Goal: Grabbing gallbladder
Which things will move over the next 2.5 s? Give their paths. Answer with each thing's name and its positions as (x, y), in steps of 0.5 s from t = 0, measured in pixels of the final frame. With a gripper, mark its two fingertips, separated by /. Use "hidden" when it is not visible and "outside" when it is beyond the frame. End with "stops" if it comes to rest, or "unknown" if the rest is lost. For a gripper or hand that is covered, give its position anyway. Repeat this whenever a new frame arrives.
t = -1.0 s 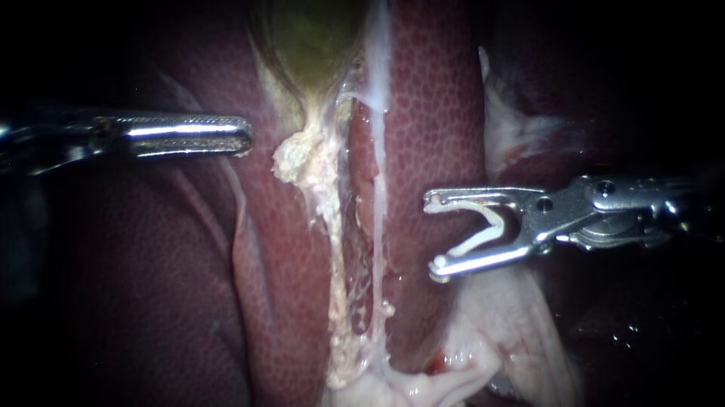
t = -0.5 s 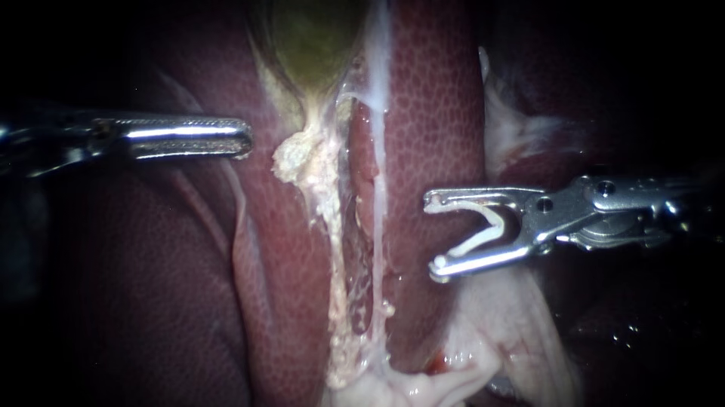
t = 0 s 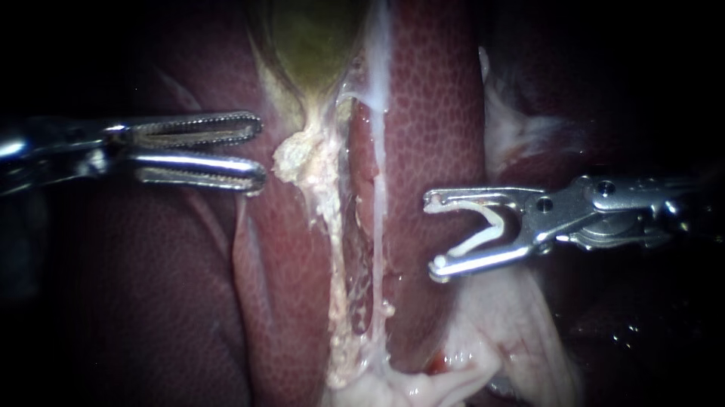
left gripper: (261, 123)/(264, 179) (297, 133)/(302, 193) (312, 150)/(314, 179) (305, 151)/(305, 161) (264, 127)/(264, 137) (244, 118)/(244, 128)

